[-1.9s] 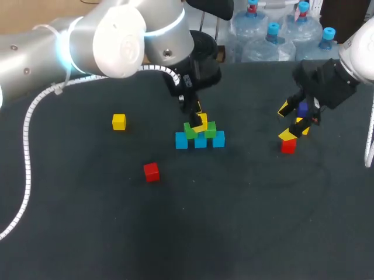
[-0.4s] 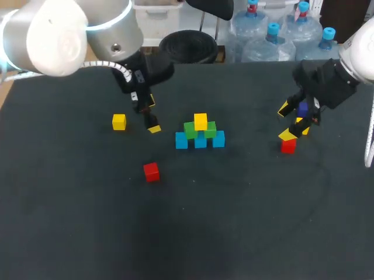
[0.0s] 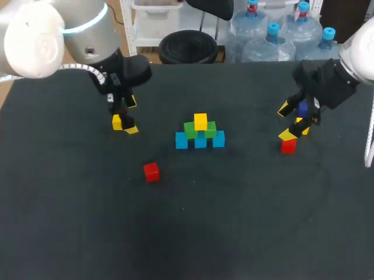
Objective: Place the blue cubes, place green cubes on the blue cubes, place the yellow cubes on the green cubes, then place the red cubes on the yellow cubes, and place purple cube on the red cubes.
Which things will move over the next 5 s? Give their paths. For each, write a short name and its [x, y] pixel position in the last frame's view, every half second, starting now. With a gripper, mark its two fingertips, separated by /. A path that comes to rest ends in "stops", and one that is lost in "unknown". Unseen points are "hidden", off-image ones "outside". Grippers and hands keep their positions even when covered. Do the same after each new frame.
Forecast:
yellow cube: [119, 122] [119, 122] [119, 122] [119, 122] [119, 122] [122, 120] [131, 115] [140, 111] [151, 108] [163, 106] [171, 108]
robot's left gripper: [134, 106]/[135, 130] [124, 105]/[120, 130] [121, 105]/[116, 128] [120, 103]/[115, 125] [119, 107]/[115, 126] [121, 116]/[119, 123] [126, 112]/[125, 119] [138, 104]/[137, 112] [151, 103]/[150, 112] [164, 99]/[164, 108] [169, 101]/[170, 110]

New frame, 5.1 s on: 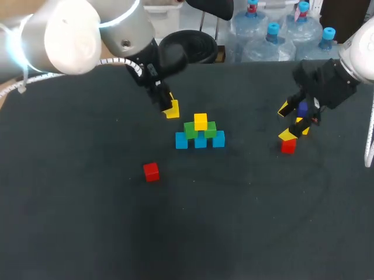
yellow cube: [172, 109] [178, 114] [180, 117] [182, 119] [184, 120] stops
robot's left gripper: [170, 103]/[171, 111] [176, 108]/[177, 116] [178, 110]/[179, 118] [181, 114]/[182, 121] [183, 115]/[184, 122] stops

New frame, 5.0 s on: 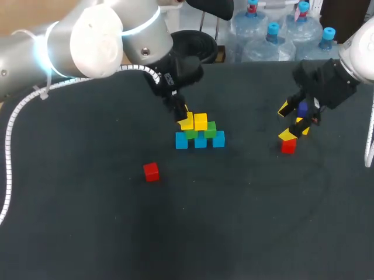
robot's left gripper: [186, 115]/[186, 123] [185, 115]/[186, 123] [185, 115]/[186, 123] [186, 115]/[187, 123] [185, 111]/[187, 127] [184, 105]/[186, 128] [168, 104]/[170, 126] [145, 108]/[146, 132] [130, 112]/[130, 137] [126, 113]/[126, 139] [126, 113]/[126, 139]

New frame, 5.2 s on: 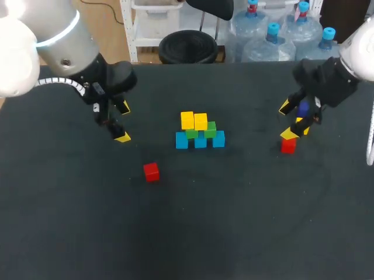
yellow cube: [302, 126] [302, 126] [302, 126] [302, 126] [302, 126] [302, 126] [302, 127] [302, 128] [302, 122] [284, 116] [266, 110]
robot's right gripper: [284, 136]/[283, 113] [296, 131]/[299, 109] [309, 139]/[309, 116] [308, 137]/[305, 115] [309, 135]/[306, 114] [306, 135]/[304, 119] [305, 133]/[304, 122] [304, 133]/[302, 125] [304, 127]/[302, 119] [293, 115]/[291, 107] [271, 113]/[269, 104]

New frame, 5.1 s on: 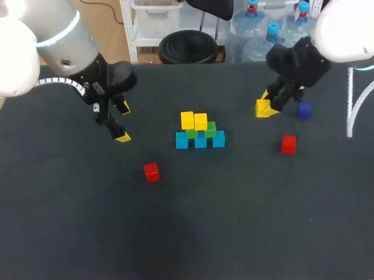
yellow cube: [263, 108] [246, 114] [233, 117] [224, 117] [220, 118] [218, 120] [216, 120] stops
robot's right gripper: [267, 113]/[265, 104] [249, 119]/[248, 110] [236, 121]/[235, 113] [227, 122]/[226, 114] [222, 123]/[221, 115] [220, 124]/[219, 116] [219, 125]/[217, 117] [217, 125]/[216, 117] stops

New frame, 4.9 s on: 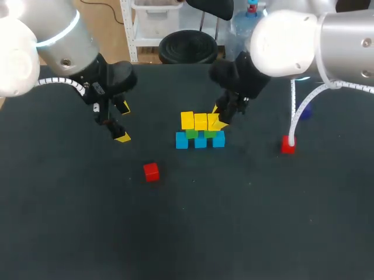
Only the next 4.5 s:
robot's right gripper: [216, 127]/[215, 119] [216, 127]/[214, 119] [216, 133]/[213, 112] [222, 128]/[219, 106] [230, 124]/[228, 109] [228, 120]/[228, 120] [225, 121]/[225, 121] [224, 121]/[224, 121] [225, 121]/[225, 120] [235, 116]/[235, 116]

